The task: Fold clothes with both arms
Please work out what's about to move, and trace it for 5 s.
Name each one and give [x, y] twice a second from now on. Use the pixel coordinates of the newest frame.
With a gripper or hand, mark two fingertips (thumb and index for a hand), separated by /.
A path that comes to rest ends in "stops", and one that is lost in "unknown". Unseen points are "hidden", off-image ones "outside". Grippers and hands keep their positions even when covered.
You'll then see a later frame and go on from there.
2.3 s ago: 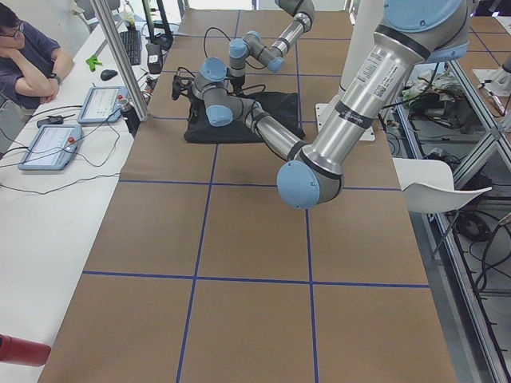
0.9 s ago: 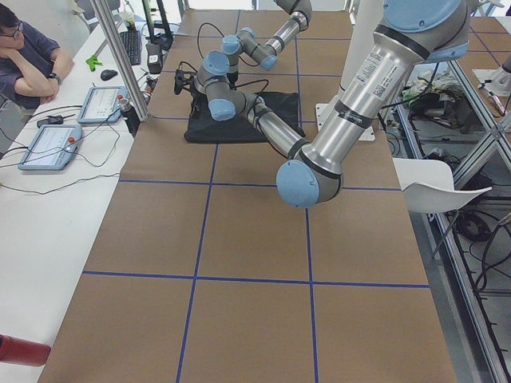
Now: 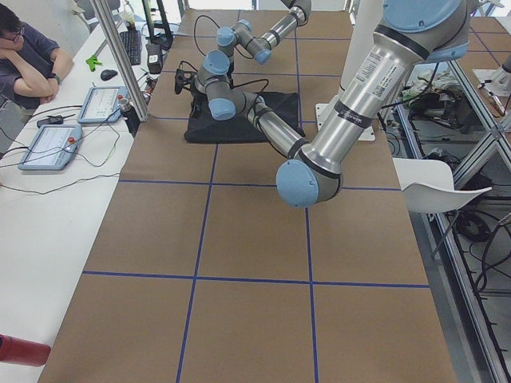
robot's right gripper: [231, 91]/[227, 80] [228, 82]/[224, 72] [222, 84]/[218, 74] [222, 90]/[218, 80] [224, 94]/[220, 84] [225, 97]/[220, 86] [225, 97]/[221, 86] [223, 95]/[219, 84] [221, 92]/[218, 82] [232, 87]/[229, 78] [244, 93]/[241, 83]

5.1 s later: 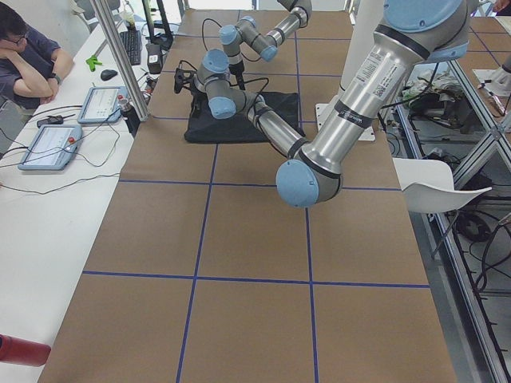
human hand on the left: [22, 45]/[26, 37] [24, 41]/[27, 34] [26, 38]/[29, 32] [37, 45]/[41, 42] [49, 52]/[54, 51] [58, 58]/[64, 59] stops
human hand on the right: [46, 97]/[42, 104] [49, 88]/[49, 94] [52, 79]/[56, 84] [54, 77]/[55, 84] [56, 75]/[55, 83] stops
robot's left gripper: [192, 115]/[194, 95] [193, 115]/[194, 95] [193, 114]/[194, 95] [193, 114]/[194, 95] [204, 118]/[206, 98] [236, 125]/[236, 104] [267, 128]/[264, 108] [292, 136]/[286, 118] [301, 138]/[296, 122] stops
robot's right gripper: [245, 93]/[242, 84] [248, 94]/[245, 84] [248, 95]/[246, 84] [246, 92]/[244, 82] [247, 84]/[246, 75] [258, 69]/[258, 63] [261, 64]/[260, 61] stops

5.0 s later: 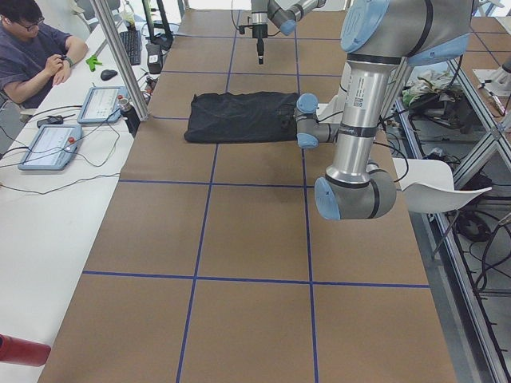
robot's left gripper: [300, 136]/[295, 122] [299, 139]/[294, 124] [301, 140]/[296, 126] [301, 138]/[297, 126] [299, 130]/[298, 129] [298, 121]/[298, 121] [297, 120]/[297, 119] stops
robot's right gripper: [262, 64]/[262, 63] [262, 64]/[262, 63] [262, 64]/[262, 63] [262, 64]/[262, 63] [262, 64]/[262, 63] [264, 69]/[265, 67] [272, 80]/[275, 77] [283, 90]/[286, 85] [289, 94]/[292, 87] [290, 97]/[294, 90] [288, 98]/[292, 90]

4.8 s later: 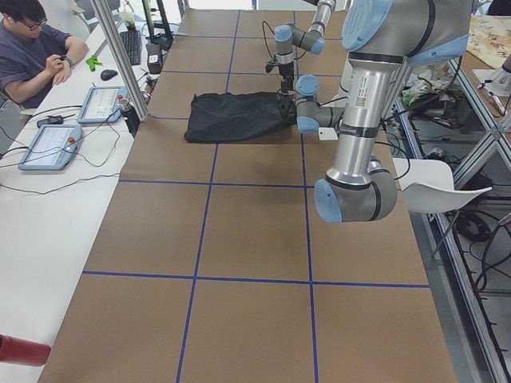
robot's right gripper: [288, 97]/[292, 90] [288, 99]/[293, 91] [291, 101]/[295, 93] [291, 101]/[295, 92] [291, 101]/[295, 92] [291, 101]/[295, 92] [292, 101]/[295, 93] [292, 101]/[294, 96] [292, 99]/[292, 98] [291, 97]/[291, 97] [299, 93]/[299, 93]

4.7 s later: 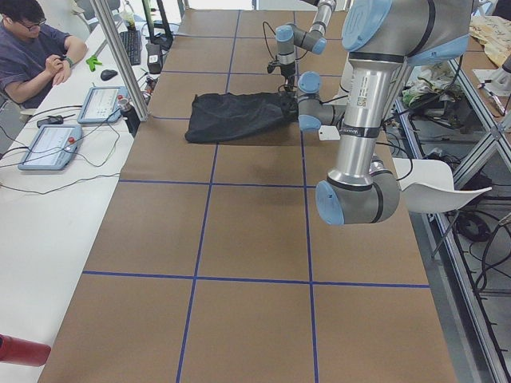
black garment: [241, 116] [245, 116] [250, 117] [247, 118] [241, 118] [236, 118] [234, 118] [232, 118] stops
robot's left gripper: [299, 113]/[299, 113] [306, 117]/[305, 117] [311, 118]/[311, 117] [304, 105]/[303, 104] [271, 99]/[271, 99] [237, 106]/[237, 106] [220, 111]/[220, 110] [214, 122]/[214, 122] [209, 125]/[208, 125] [206, 121]/[205, 119] [196, 128]/[190, 112]
robot's right gripper: [292, 96]/[293, 96] [303, 91]/[303, 91] [309, 87]/[309, 86] [296, 79]/[296, 79] [275, 75]/[276, 75] [251, 72]/[251, 72] [231, 79]/[231, 79] [220, 82]/[221, 82] [215, 86]/[215, 86] [213, 87]/[215, 86] [207, 83]/[214, 79]

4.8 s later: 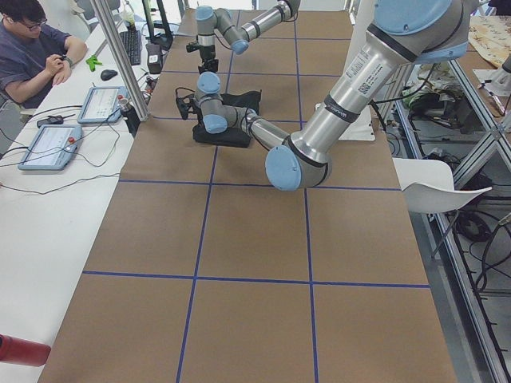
robot's left gripper: [201, 124]/[197, 114] [192, 132]/[185, 114] [192, 141]/[185, 124] [189, 162]/[186, 143] [179, 190]/[183, 169] [178, 221]/[186, 198] [168, 227]/[177, 202] [168, 239]/[178, 214] [172, 265]/[187, 241] [194, 267]/[207, 241] [217, 274]/[225, 247]
robot's right gripper: [209, 84]/[214, 82] [210, 89]/[219, 83] [217, 98]/[219, 91] [212, 77]/[213, 69] [220, 53]/[219, 44] [224, 33]/[225, 26] [230, 24]/[232, 17] [239, 15]/[240, 8] [250, 6]/outside [259, 4]/outside [262, 7]/outside

